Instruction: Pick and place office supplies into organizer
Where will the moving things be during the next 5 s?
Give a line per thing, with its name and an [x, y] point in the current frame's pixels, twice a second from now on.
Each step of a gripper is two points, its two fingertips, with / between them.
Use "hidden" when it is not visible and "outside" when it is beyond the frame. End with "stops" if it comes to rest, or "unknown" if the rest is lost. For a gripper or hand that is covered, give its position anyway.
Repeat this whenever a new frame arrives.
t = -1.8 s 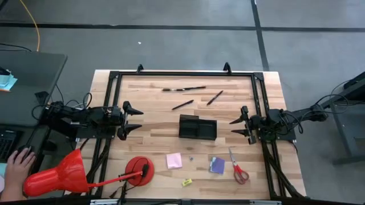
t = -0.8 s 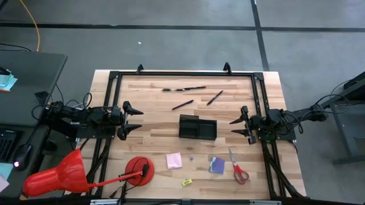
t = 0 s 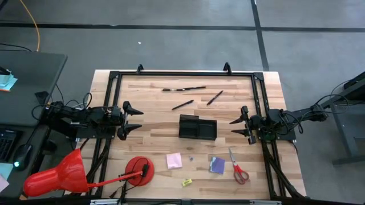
robot's left gripper: [143, 114]/[142, 125] [144, 115]/[142, 124] [144, 118]/[141, 128] [144, 116]/[142, 126] [145, 116]/[143, 126] [150, 119]/[147, 131] [161, 122]/[161, 134] [163, 120]/[164, 132] stops
robot's right gripper: [231, 131]/[229, 124] [233, 129]/[231, 122] [239, 111]/[238, 106] [229, 120]/[229, 115] [229, 121]/[228, 116] [226, 124]/[225, 119] [221, 128]/[221, 124] [213, 147]/[215, 141] [226, 162]/[231, 158] [229, 184]/[234, 180] [233, 182]/[238, 179]

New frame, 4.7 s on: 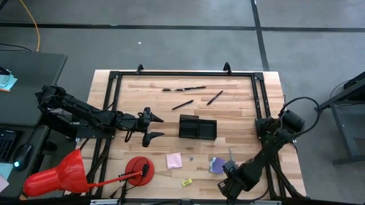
red-handled scissors: [238, 170] [238, 170] [238, 170] [239, 169] [244, 167] [243, 153] [230, 137] [211, 131] [189, 136] [191, 144] [194, 127]
robot's right gripper: [230, 185]/[236, 181] [232, 181]/[238, 177] [233, 181]/[239, 178] [236, 182]/[240, 180] [242, 181]/[242, 181] [244, 161]/[244, 160] [232, 147]/[232, 146] [215, 139]/[215, 139] [191, 151]/[191, 151] [195, 156]/[195, 156] [209, 123]/[209, 123]

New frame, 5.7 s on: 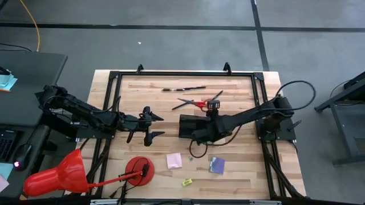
red-handled scissors: [198, 104] [196, 106] [194, 113] [192, 125] [194, 131] [200, 132] [203, 132] [198, 126] [193, 123] stops
robot's left gripper: [164, 120]/[165, 132] [164, 120]/[165, 132] [164, 120]/[165, 132] [163, 117]/[165, 128] [162, 115]/[164, 127] [162, 119]/[164, 131] [165, 116]/[167, 129] [171, 114]/[175, 127] [178, 111]/[183, 120] [176, 118]/[180, 124] [179, 125]/[183, 132]
robot's right gripper: [210, 110]/[210, 110] [208, 109]/[207, 109] [207, 108]/[206, 108] [205, 131]/[205, 130] [179, 145]/[179, 145] [186, 156]/[186, 155] [203, 147]/[203, 147] [193, 141]/[193, 141] [188, 137]/[188, 137] [189, 138]/[189, 137] [190, 135]/[190, 135]

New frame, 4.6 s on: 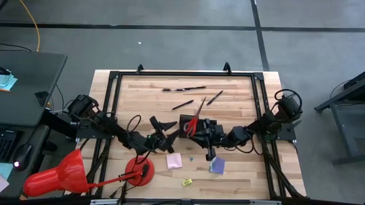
red-handled scissors: [193, 123] [193, 121] [191, 122] [192, 122] [191, 123] [190, 124] [190, 122] [190, 120] [189, 119] stops
robot's left gripper: [177, 121]/[181, 128] [180, 128]/[183, 135] [184, 133]/[187, 140] [181, 131]/[184, 137] [181, 129]/[184, 135] [183, 122]/[187, 128] [182, 124]/[183, 127] [178, 120]/[182, 124] [180, 124]/[183, 128] [182, 124]/[183, 126] [179, 120]/[180, 121]
robot's right gripper: [189, 136]/[189, 136] [190, 135]/[190, 135] [188, 138]/[188, 138] [188, 137]/[188, 137] [188, 140]/[188, 140] [187, 142]/[187, 142] [186, 138]/[186, 138] [186, 136]/[186, 135] [184, 132]/[184, 132] [184, 133]/[184, 133] [182, 137]/[181, 134]

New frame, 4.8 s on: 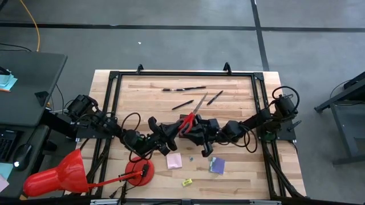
red-handled scissors: [190, 118] [189, 113] [187, 107] [186, 105] [184, 111] [183, 116] [184, 117] [184, 121] [184, 122] [195, 121] [196, 122]
robot's left gripper: [181, 123]/[182, 124] [176, 116]/[177, 116] [178, 108]/[178, 109] [186, 117]/[186, 118] [180, 115]/[180, 116] [173, 117]/[173, 118] [174, 115]/[174, 116] [179, 119]/[179, 120] [179, 117]/[179, 119] [178, 111]/[178, 118] [178, 110]/[177, 121]
robot's right gripper: [183, 135]/[183, 133] [179, 146]/[178, 142] [190, 160]/[190, 155] [197, 155]/[199, 150] [208, 151]/[211, 147] [209, 151]/[212, 147] [208, 148]/[211, 144] stops

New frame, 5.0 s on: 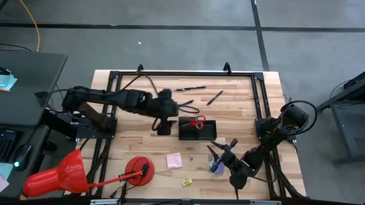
robot's left gripper: [178, 110]/[177, 121] [175, 137]/[173, 145] [175, 148]/[172, 155] [174, 139]/[172, 146] [173, 133]/[172, 140] [172, 133]/[171, 140] [173, 132]/[172, 140] [173, 129]/[172, 136] [173, 127]/[172, 135] [172, 124]/[173, 131] [171, 120]/[173, 127]
robot's right gripper: [207, 145]/[210, 141] [205, 146]/[208, 143] [201, 138]/[203, 134] [200, 105]/[202, 100] [196, 83]/[197, 79] [190, 80]/[190, 77] [185, 86]/[184, 83] [184, 92]/[182, 90] [180, 108]/[179, 108] [160, 81]/[160, 80] [157, 67]/[157, 67]

